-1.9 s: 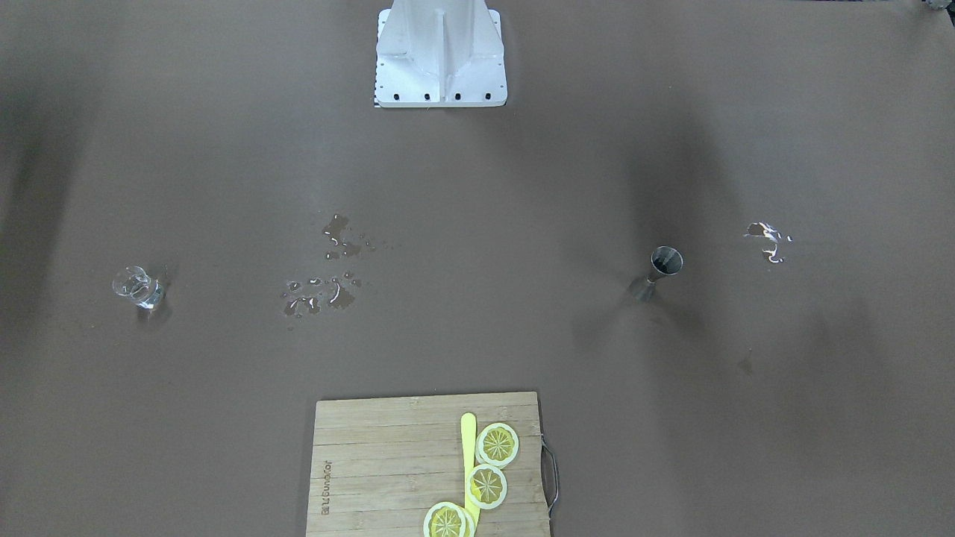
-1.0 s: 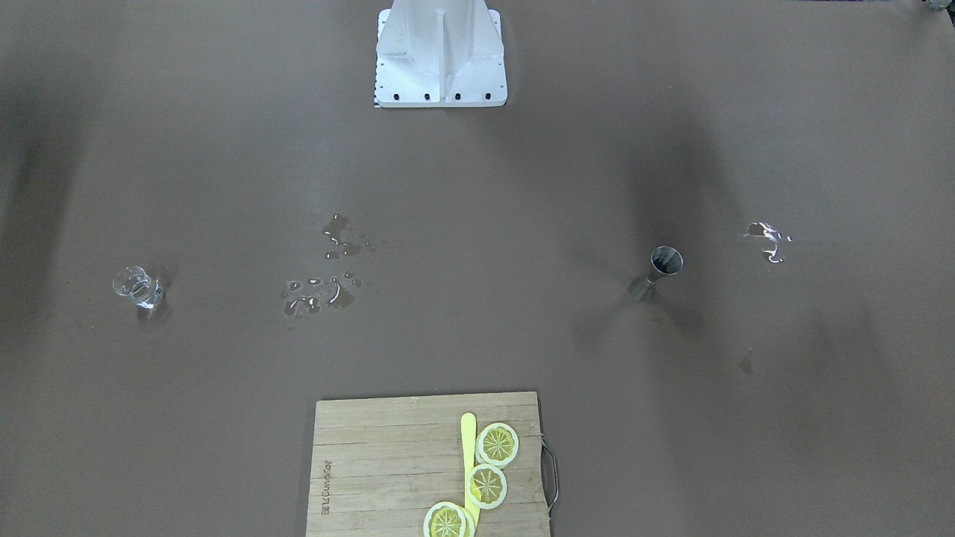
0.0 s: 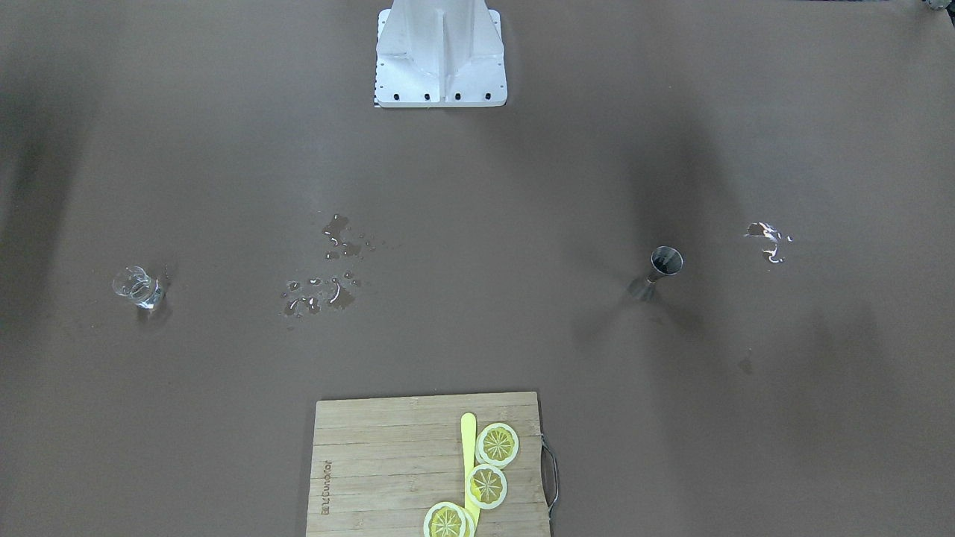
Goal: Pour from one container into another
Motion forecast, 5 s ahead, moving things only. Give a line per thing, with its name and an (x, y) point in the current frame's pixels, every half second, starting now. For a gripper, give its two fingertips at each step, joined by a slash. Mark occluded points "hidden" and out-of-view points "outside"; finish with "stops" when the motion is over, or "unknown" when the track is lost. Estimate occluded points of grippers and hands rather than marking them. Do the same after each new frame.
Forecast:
robot's left gripper: outside outside outside outside outside outside outside outside (935, 184)/(885, 198) (845, 174)/(799, 191) (759, 176)/(715, 191)
robot's right gripper: outside outside outside outside outside outside outside outside (25, 227)/outside (35, 226)/outside (34, 239)/outside

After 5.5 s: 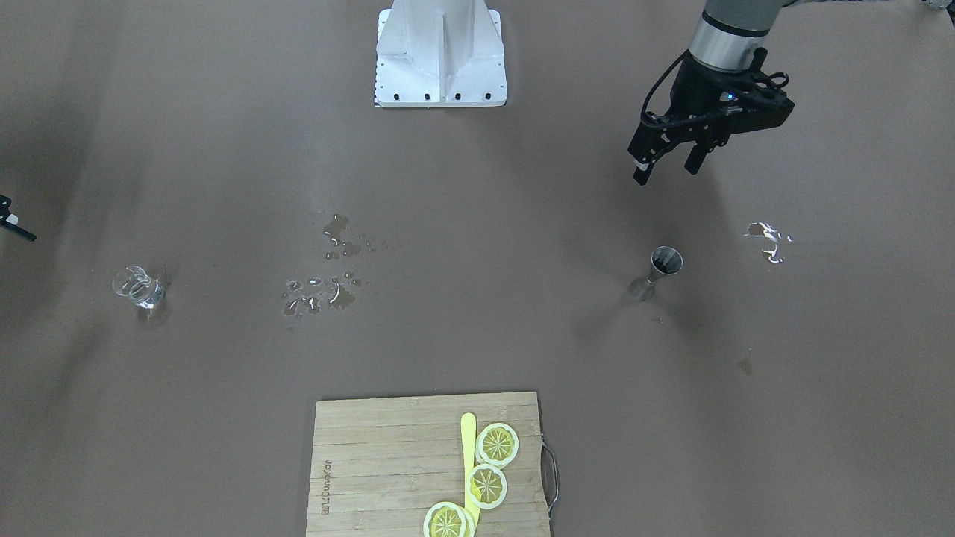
robot's left gripper: (689, 174)/(642, 184) (653, 171)/(604, 177) (650, 185)/(603, 192) (666, 214)/(620, 221) (676, 230)/(632, 238) (669, 241)/(625, 250) (668, 255)/(624, 264) (675, 268)/(633, 278) (672, 281)/(631, 291) (667, 288)/(637, 295) (658, 292)/(645, 295)
robot's right gripper: (33, 242)/outside (39, 223)/(1, 278) (50, 213)/(22, 269) (72, 223)/(48, 277) (93, 230)/(71, 282) (103, 241)/(83, 292) (121, 249)/(100, 300) (132, 255)/(113, 304) (139, 260)/(119, 309) (144, 258)/(126, 306) (148, 262)/(131, 309)

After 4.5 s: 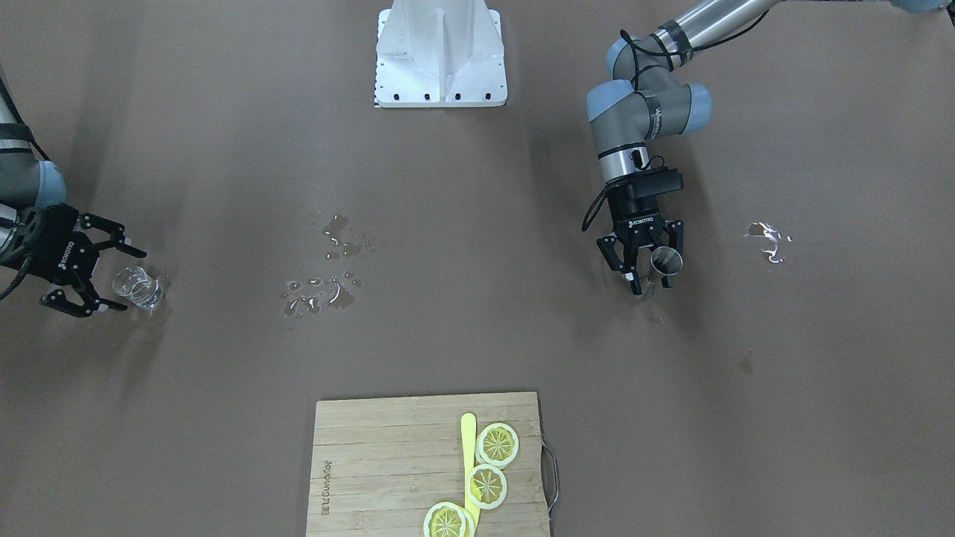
small clear glass cup: (139, 286) (139, 286) (139, 286) (139, 286) (139, 286) (139, 286) (140, 285) (141, 284) (145, 275) (160, 265) (184, 250)
steel jigger: (657, 273) (648, 277) (640, 282) (618, 287) (552, 293) (492, 289) (447, 255) (408, 213) (380, 189) (389, 178) (404, 185)
robot's left gripper: (666, 288)/(639, 295) (658, 292)/(645, 295) (665, 298)/(650, 299) (622, 317)/(606, 315) (555, 328)/(539, 323) (492, 320)/(478, 315) (461, 294)/(448, 287) (412, 251)/(400, 243) (370, 214)/(362, 205) (382, 202)/(374, 194) (398, 205)/(389, 197)
robot's right gripper: (144, 258)/(127, 306) (149, 262)/(131, 310) (151, 267)/(133, 312) (152, 271)/(136, 311) (153, 271)/(138, 310) (154, 272)/(140, 309) (156, 278)/(145, 306) (157, 278)/(147, 304) (165, 271)/(155, 298) (181, 260)/(172, 288) (204, 247)/(192, 277)

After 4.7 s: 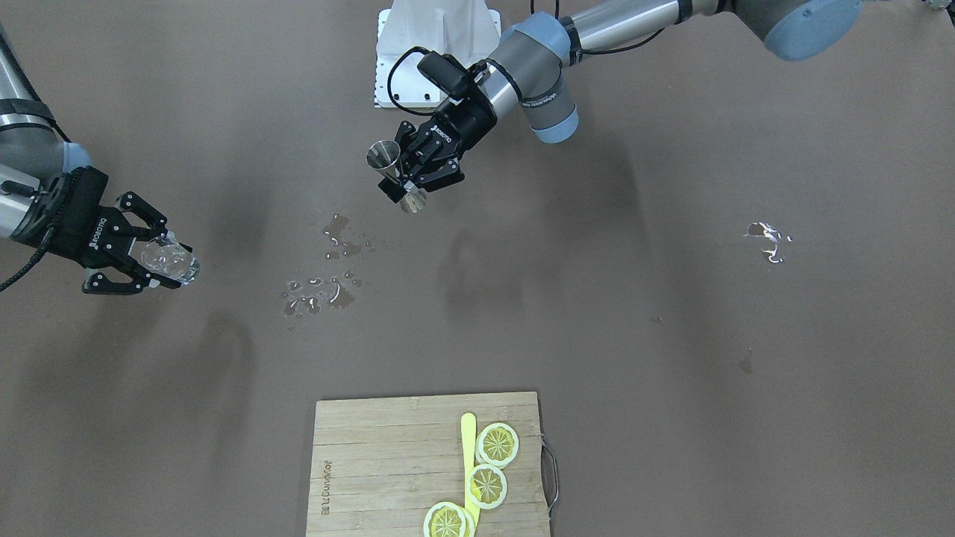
small clear glass cup: (167, 261) (193, 244) (219, 226) (235, 195) (242, 187) (250, 184) (264, 189) (277, 195) (291, 200) (309, 204) (326, 208)
steel jigger: (397, 175) (408, 191) (419, 208) (432, 232) (424, 238) (418, 242) stops
robot's left gripper: (389, 200)/(382, 192) (397, 206)/(388, 198) (415, 239)/(405, 231) (428, 261)/(418, 254) (415, 268)/(404, 260) stops
robot's right gripper: (190, 255)/(180, 284) (213, 243)/(201, 273) (241, 224)/(228, 253) (254, 195)/(241, 224) (255, 187)/(246, 216) (265, 186)/(256, 215) (272, 192)/(263, 221) (286, 200)/(277, 229) (302, 198)/(292, 228) (318, 192)/(307, 223) (330, 203)/(318, 234)

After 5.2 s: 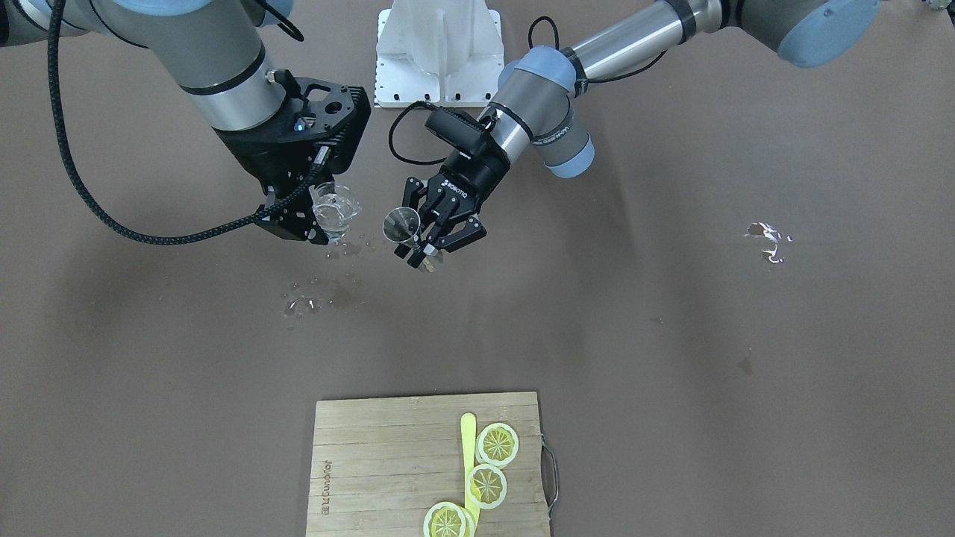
small clear glass cup: (334, 210) (340, 212) (345, 214) (350, 210) (355, 203) stops
robot's right gripper: (335, 211)/(323, 242) (343, 220)/(331, 251) (343, 217)/(330, 247) (350, 210)/(338, 241) (353, 203)/(343, 234) (348, 202)/(340, 232) (346, 197)/(339, 228) (341, 196)/(334, 227) (344, 206)/(336, 237) (350, 208)/(343, 239) (347, 198)/(340, 228)

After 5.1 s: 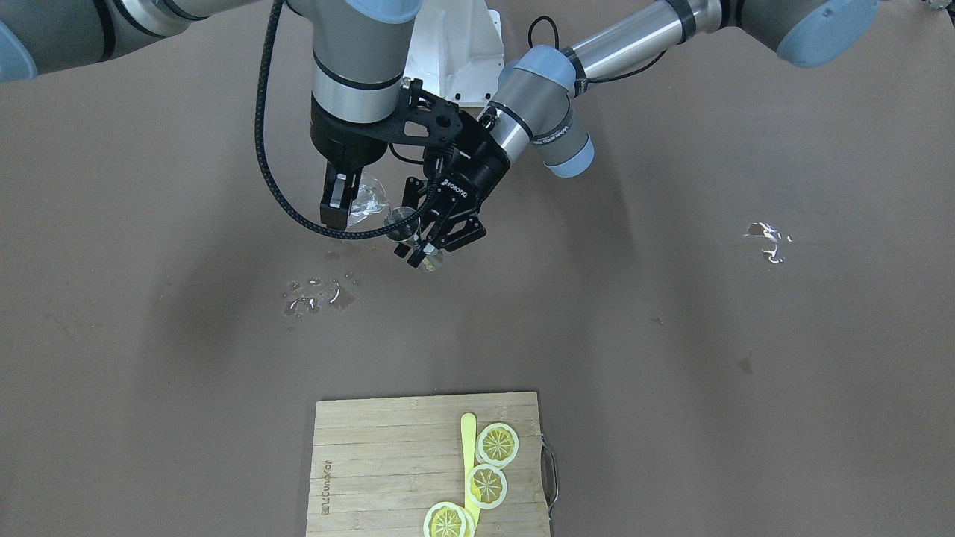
small clear glass cup: (361, 200) (358, 201) (358, 205) (362, 214) (366, 222) (371, 220) (340, 225) (300, 233) (259, 240) (233, 266) (207, 292)
steel jigger: (415, 239) (415, 239) (415, 239) (416, 239) (417, 238) (419, 237) (422, 239) (426, 242) (430, 245) (471, 244) (512, 242)
robot's left gripper: (409, 266)/(398, 258) (409, 266)/(399, 258) (410, 267)/(399, 258) (411, 267)/(400, 259) (411, 267)/(401, 259) (414, 266)/(403, 258) (414, 265)/(403, 257) (415, 266)/(404, 258) (426, 272)/(415, 264) (446, 281)/(434, 272) (489, 275)/(475, 267)
robot's right gripper: (345, 197)/(337, 227) (337, 195)/(331, 225) (345, 201)/(339, 231) (348, 209)/(342, 240) (351, 215)/(346, 246) (357, 214)/(351, 245) (350, 206)/(343, 238) (309, 213)/(298, 245) (263, 238)/(250, 271) (225, 255)/(211, 288) (221, 289)/(204, 321)

